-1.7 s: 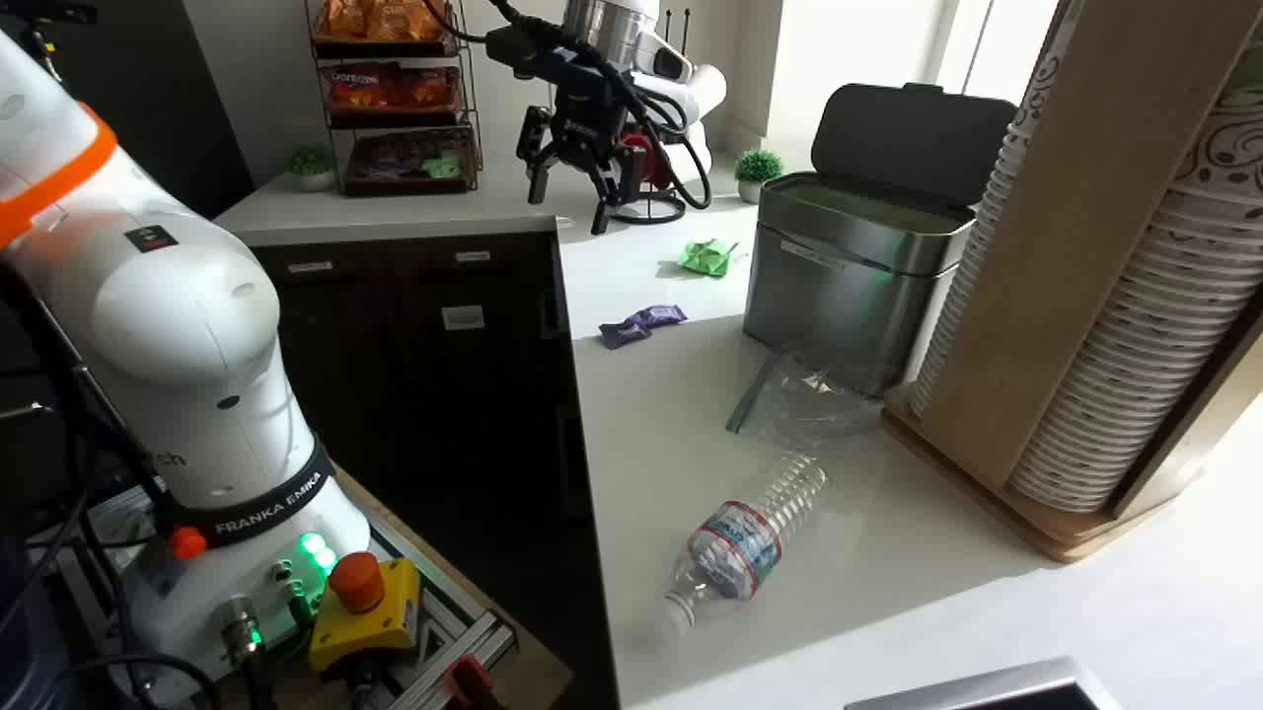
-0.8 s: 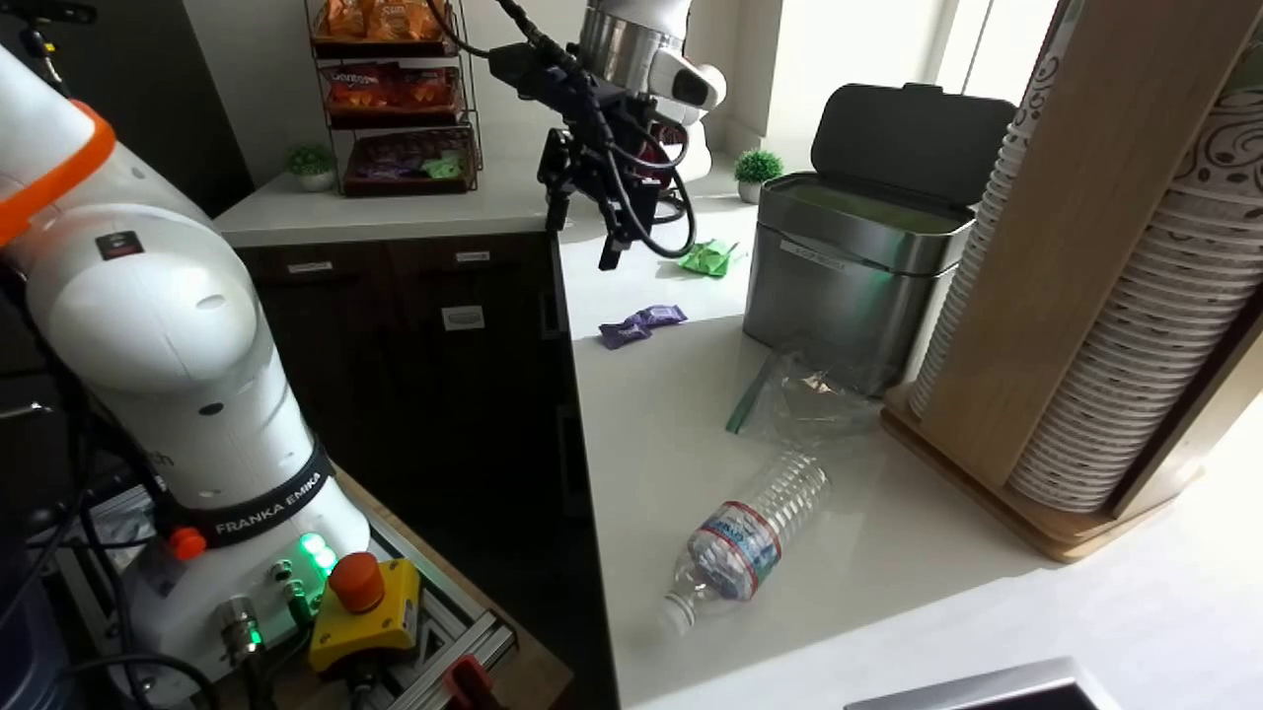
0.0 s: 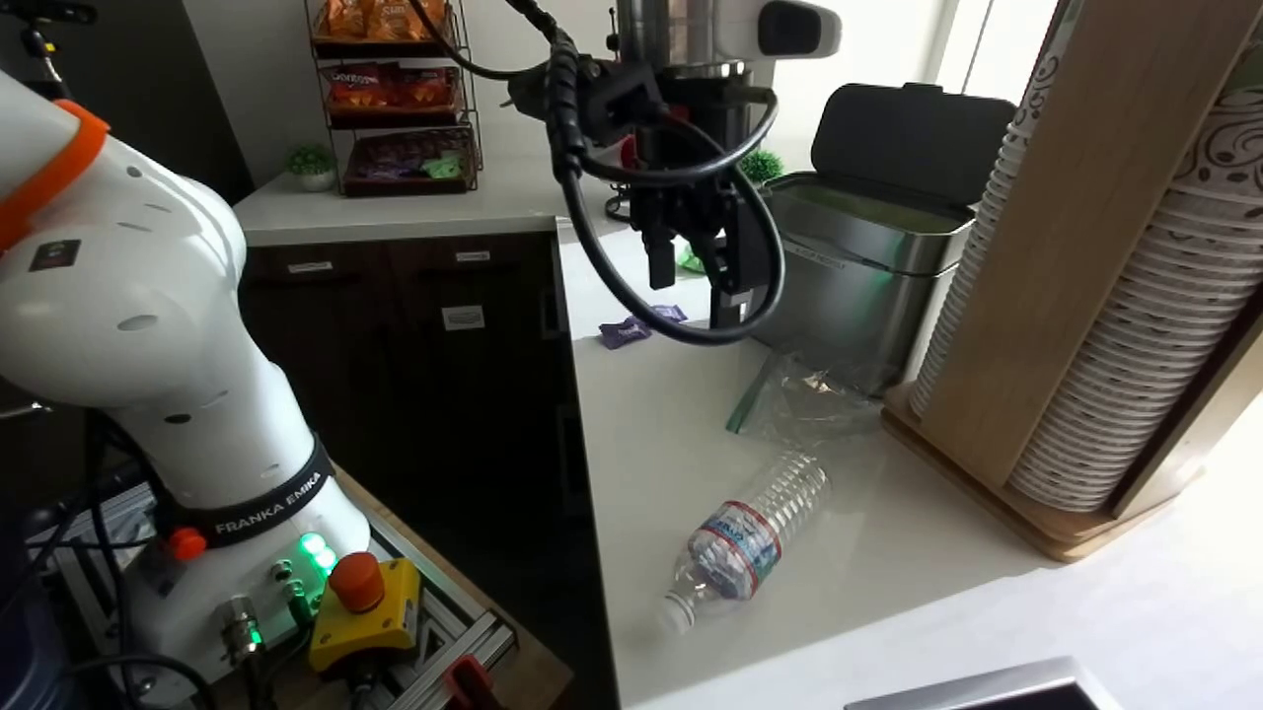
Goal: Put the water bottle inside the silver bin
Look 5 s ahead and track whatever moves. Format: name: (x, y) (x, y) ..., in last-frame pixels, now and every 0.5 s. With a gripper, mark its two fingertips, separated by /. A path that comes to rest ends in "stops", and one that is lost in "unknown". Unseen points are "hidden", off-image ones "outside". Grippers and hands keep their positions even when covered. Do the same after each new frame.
gripper: (724, 333)/(665, 291) (730, 332)/(669, 291) (766, 402)/(687, 351) (755, 462)/(672, 409) (781, 514)/(692, 465) (783, 516)/(695, 468) (739, 554)/(654, 498) (715, 618)/(621, 554) (697, 642)/(607, 579) (675, 635)/(640, 610) (671, 634)/(642, 613)

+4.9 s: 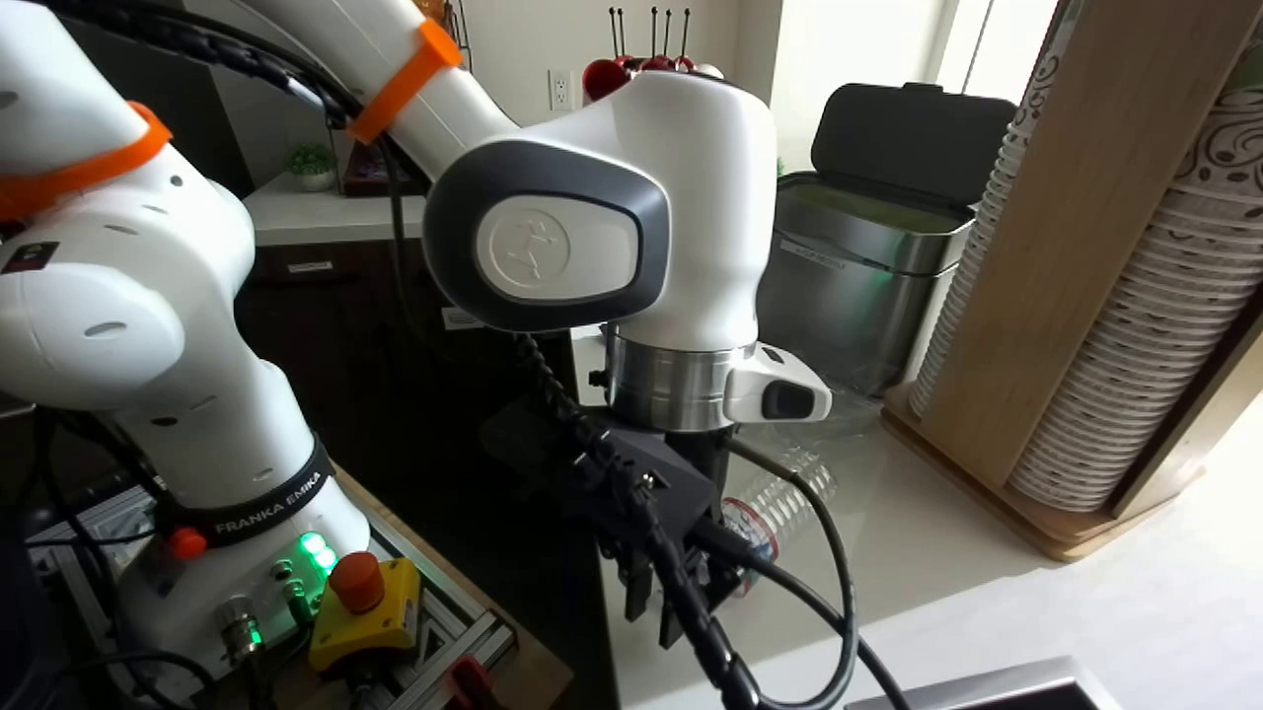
clear plastic water bottle: (742, 536) (766, 422) (792, 306) (821, 185) (845, 120) (866, 93) (869, 102) (864, 123) (867, 184) (874, 268) (874, 268)
gripper: (670, 636)/(641, 615) (724, 567)/(688, 555) (806, 399)/(767, 404) (865, 234)/(830, 251) (924, 130)/(894, 154) (972, 32)/(952, 60) (976, 25)/(967, 51) (949, 44)/(945, 69) (949, 69)/(947, 93) (944, 49)/(938, 113) (948, 40)/(922, 120)

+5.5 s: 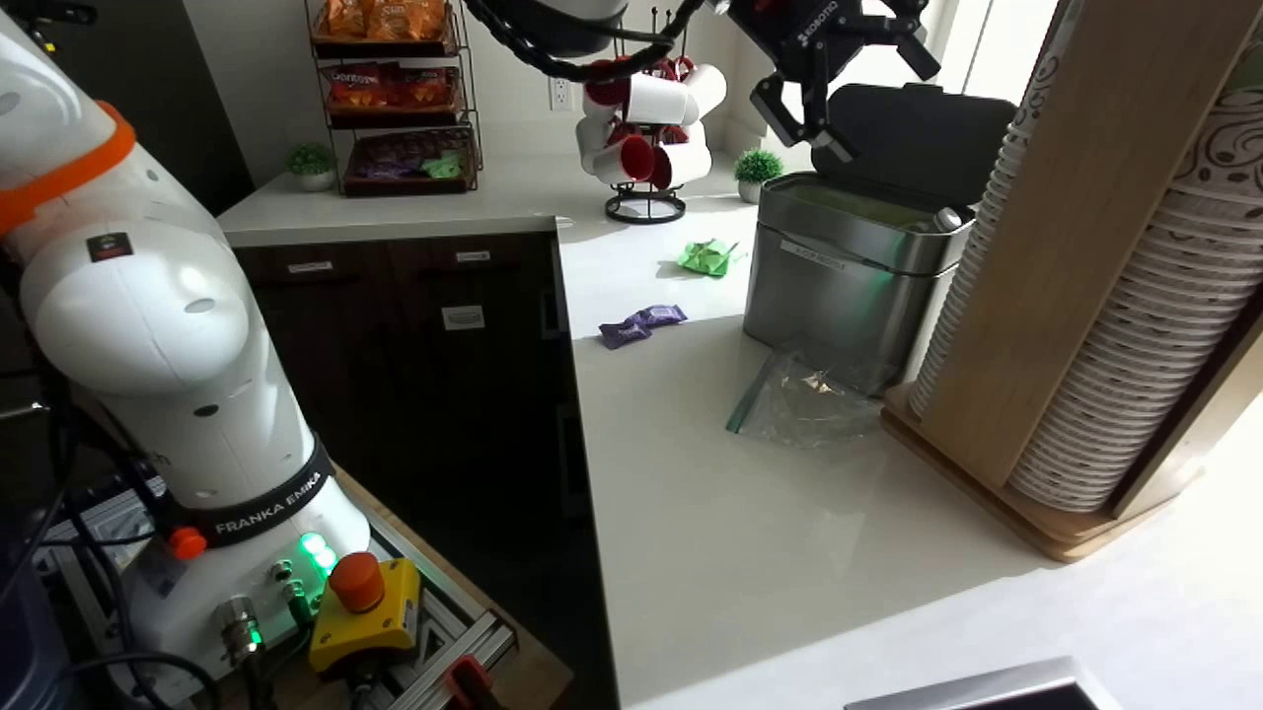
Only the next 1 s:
gripper: (930, 77)/(858, 154) (856, 115)/(756, 164) (788, 164)/(690, 180)

